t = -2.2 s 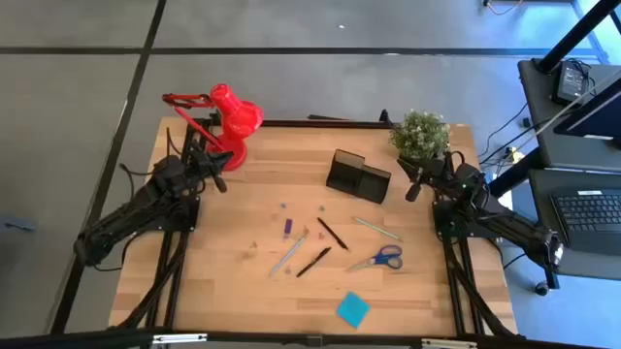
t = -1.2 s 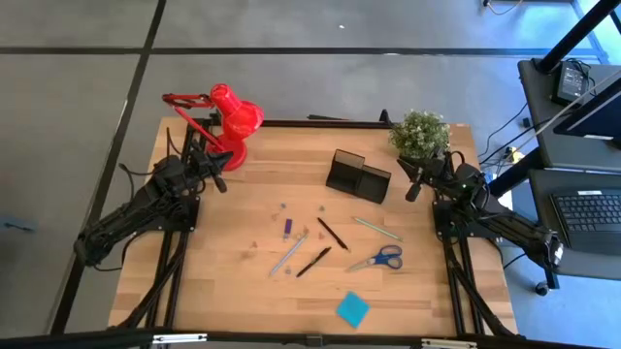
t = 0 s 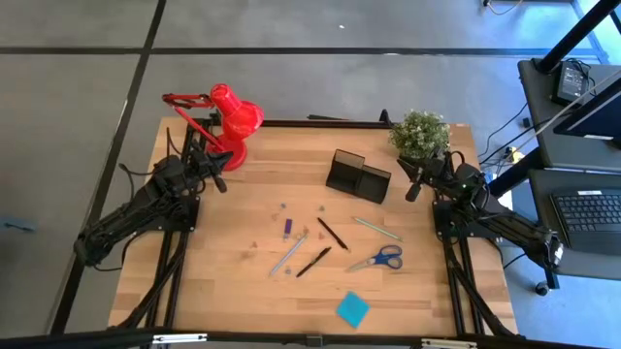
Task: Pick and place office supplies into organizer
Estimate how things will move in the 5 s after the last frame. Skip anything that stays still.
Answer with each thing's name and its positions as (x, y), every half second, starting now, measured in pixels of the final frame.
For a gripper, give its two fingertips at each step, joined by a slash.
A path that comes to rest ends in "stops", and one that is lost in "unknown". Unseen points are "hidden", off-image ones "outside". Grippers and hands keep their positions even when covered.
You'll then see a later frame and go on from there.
robot's right gripper: (397, 160)/(399, 157) (397, 160)/(399, 157) (397, 160)/(399, 157) (397, 160)/(399, 157) (396, 163)/(397, 160) (394, 167)/(395, 165) (393, 175)/(394, 167) (393, 176)/(395, 164) stops

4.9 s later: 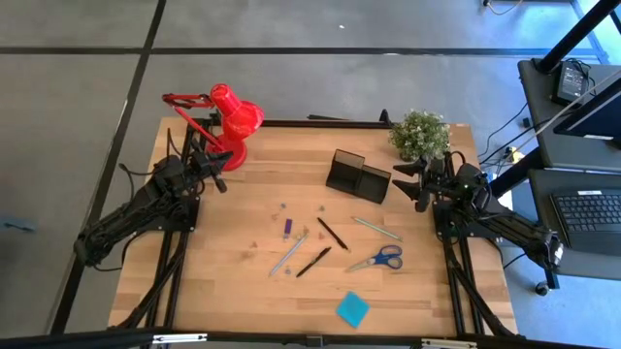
robot's left gripper: (234, 153)/(234, 153) (239, 161)/(241, 165) stops
robot's right gripper: (393, 180)/(393, 167) (392, 181)/(394, 167) (398, 179)/(399, 164) (386, 186)/(387, 173) (388, 210)/(392, 200) (396, 231)/(403, 220) (402, 242)/(409, 231) (398, 245)/(405, 233) (396, 247)/(402, 236) (397, 250)/(402, 241) (398, 248)/(401, 242)

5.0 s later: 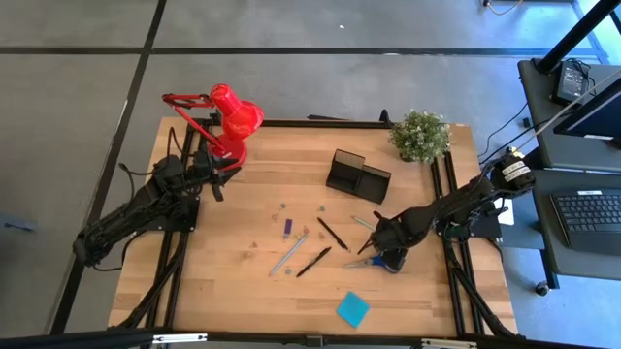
mint green pencil: (377, 229) (377, 229) (377, 229) (377, 229) (375, 226) (370, 217) (355, 204) (341, 193) (331, 186) stops
robot's left gripper: (239, 162)/(242, 168) (239, 162)/(242, 168) (239, 162)/(242, 168) (239, 162)/(242, 168) (239, 162)/(242, 168) (240, 162)/(242, 168) (250, 179)/(250, 192) (284, 188)/(284, 198) (316, 193)/(312, 196) (329, 187)/(325, 189) (328, 184)/(325, 185)
robot's right gripper: (398, 248)/(401, 242) (398, 246)/(400, 241) (397, 245)/(399, 240) (397, 242)/(398, 241) (397, 241)/(398, 240) (397, 232)/(398, 231) (376, 216)/(376, 214) (356, 214)/(357, 213) (348, 210)/(349, 209) stops

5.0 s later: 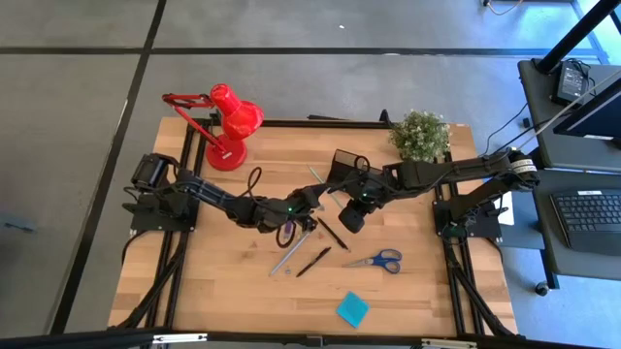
mint green pencil: (326, 187) (325, 188) (325, 188) (327, 186) (332, 179) (334, 171) stops
robot's left gripper: (328, 184)/(325, 185) (326, 180)/(325, 181) (326, 181)/(326, 181) (326, 179)/(325, 180) (329, 170)/(329, 171) (336, 174)/(336, 175) (335, 176)/(334, 177) (334, 177)/(334, 178) (334, 174)/(334, 176) stops
robot's right gripper: (344, 213)/(345, 212) (344, 215)/(345, 214) (344, 216)/(345, 213) (340, 215)/(343, 200) (346, 169)/(352, 152) (356, 167)/(362, 149) (347, 176)/(350, 158) (345, 181)/(347, 163) (340, 180)/(341, 173) stops

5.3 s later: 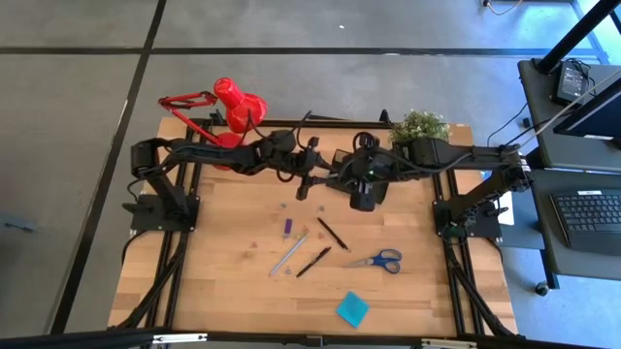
mint green pencil: (336, 174) hidden hidden hidden hidden hidden (371, 173) stops
robot's left gripper: (336, 170)/(334, 181) (327, 165)/(325, 176) (325, 167)/(323, 177) stops
robot's right gripper: (344, 175)/(345, 173) (355, 160)/(355, 158) (358, 150)/(359, 148) (356, 147)/(357, 146) (355, 151)/(356, 150) (360, 152)/(360, 150) (358, 158)/(359, 157) (360, 161)/(361, 158) (361, 157)/(362, 154) (366, 175)/(367, 171) (378, 225)/(379, 221)

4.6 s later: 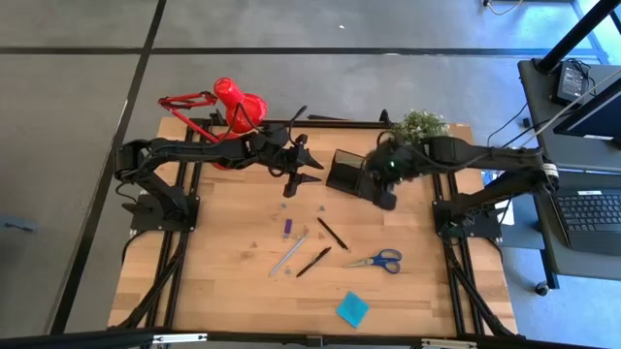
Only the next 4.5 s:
robot's right gripper: (366, 184)/(367, 180) (383, 232)/(384, 226) (395, 256)/(396, 241) (389, 267)/(391, 252) stops

